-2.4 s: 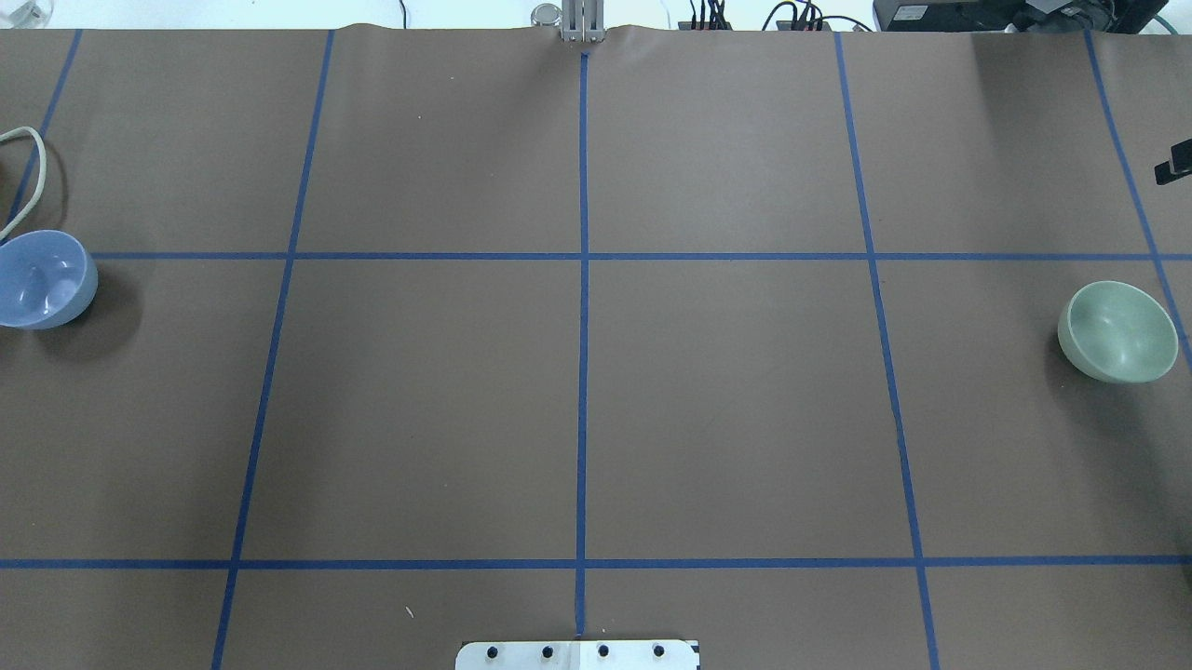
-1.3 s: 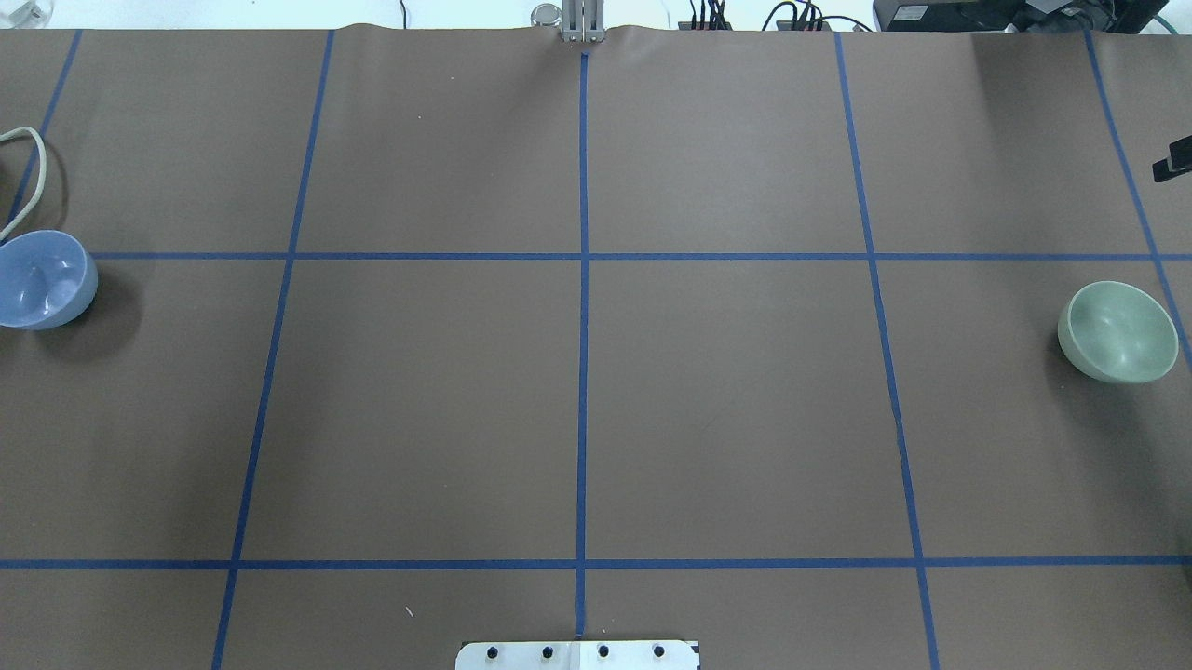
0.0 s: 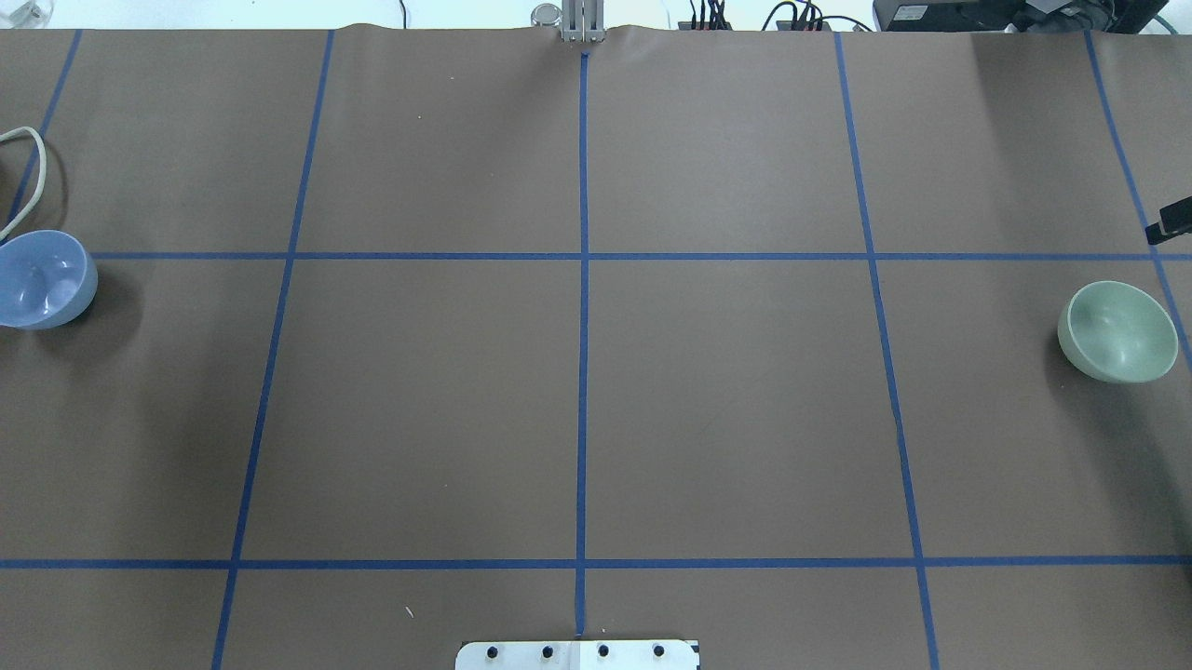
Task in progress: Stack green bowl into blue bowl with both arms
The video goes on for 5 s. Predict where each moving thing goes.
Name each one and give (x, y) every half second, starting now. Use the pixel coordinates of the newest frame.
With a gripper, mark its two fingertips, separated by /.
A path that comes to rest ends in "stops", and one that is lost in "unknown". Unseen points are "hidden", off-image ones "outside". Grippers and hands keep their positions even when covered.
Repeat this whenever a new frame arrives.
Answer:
blue bowl: (41, 279) (41, 279) (41, 279) (41, 279) (41, 279) (41, 279) (41, 279) (41, 279) (41, 279) (47, 272) (72, 264)
robot's left gripper: outside outside outside outside/(8, 247) outside/(21, 255) outside/(20, 261) outside/(25, 265) outside/(22, 268) outside/(18, 269) (2, 268)/(8, 269) (26, 262)/(30, 262)
robot's right gripper: (1158, 253)/outside (1178, 298)/outside (1180, 327)/outside (1172, 341)/outside (1167, 351)/outside (1163, 353)/outside (1162, 353)/outside (1160, 350)/outside (1166, 342)/(1184, 340) (1170, 338)/(1173, 338) (1155, 321)/(1158, 321)

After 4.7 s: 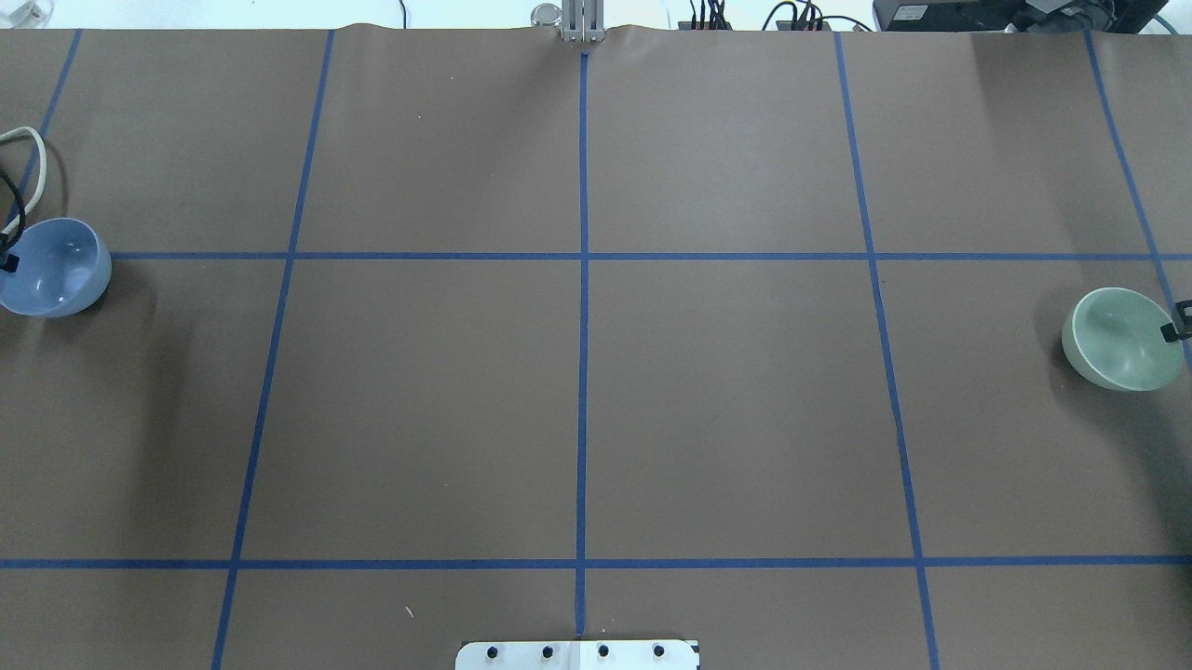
blue bowl: (52, 266) (98, 255) (192, 214) (376, 251) (503, 295) (547, 322) (572, 343) stops
green bowl: (1121, 339) (1096, 312) (1044, 261) (992, 201) (925, 174) (891, 169) (872, 169) (851, 171) (774, 212) (679, 266) (604, 311)
robot's left gripper: (6, 268)/(10, 268) (58, 254)/(61, 254) (141, 218)/(144, 218) (338, 264)/(341, 264) (456, 311)/(459, 310) (500, 345)/(504, 344) (516, 360)/(519, 359) (497, 365)/(525, 358) (389, 341)/(461, 330) (181, 263)/(254, 267) (56, 252)/(127, 265)
robot's right gripper: (1166, 333)/(1169, 333) (1139, 307)/(1142, 307) (1091, 261)/(1094, 261) (1036, 202)/(1039, 202) (974, 180)/(978, 181) (932, 180)/(935, 181) (920, 181)/(923, 182) (906, 183)/(910, 184) (807, 221)/(810, 222) (711, 297)/(714, 298) (653, 328)/(656, 330)

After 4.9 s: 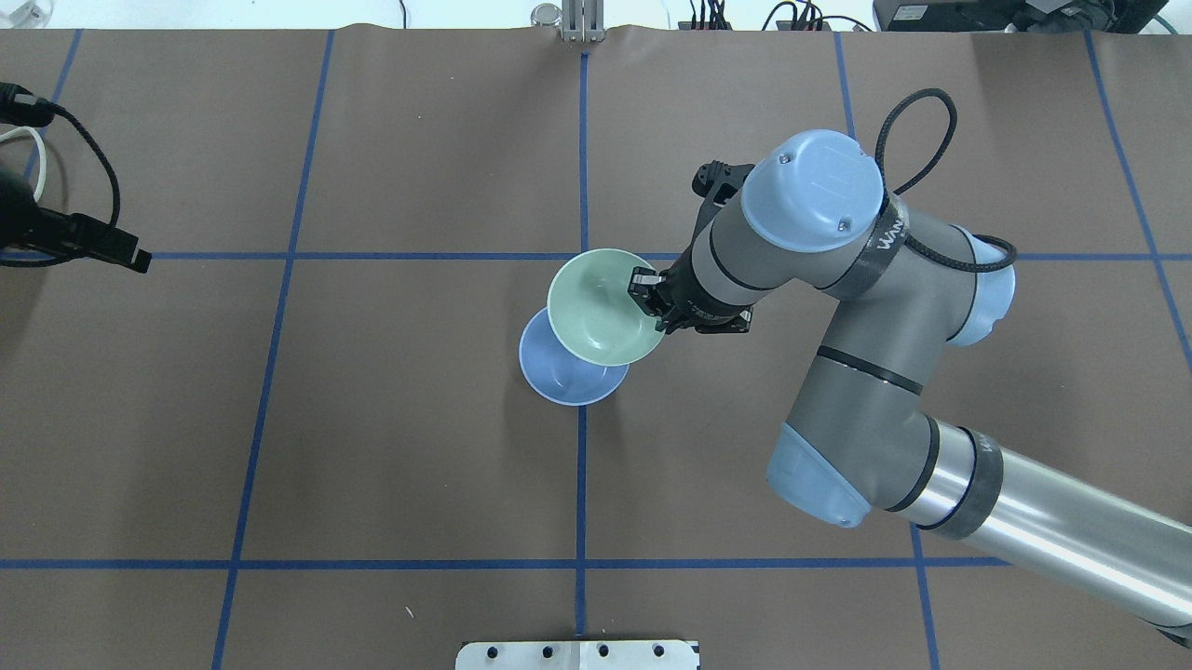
green bowl: (607, 307) (593, 323) (579, 339) (574, 340) (568, 339) (572, 344) stops
robot's left gripper: (76, 252)/(148, 264) (13, 248)/(82, 263) outside/(57, 256) outside/(46, 259) outside/(43, 261) outside/(43, 261) outside/(43, 261) outside/(9, 244) outside outside outside
robot's right gripper: (664, 324)/(668, 325) (635, 348)/(638, 349) (635, 353)/(638, 354) (629, 354)/(633, 355) (621, 352)/(625, 353) (621, 351)/(625, 353) (613, 317)/(669, 329) (705, 207)/(776, 220) (883, 128)/(954, 136) (1046, 107)/(1115, 108) (1155, 143)/outside

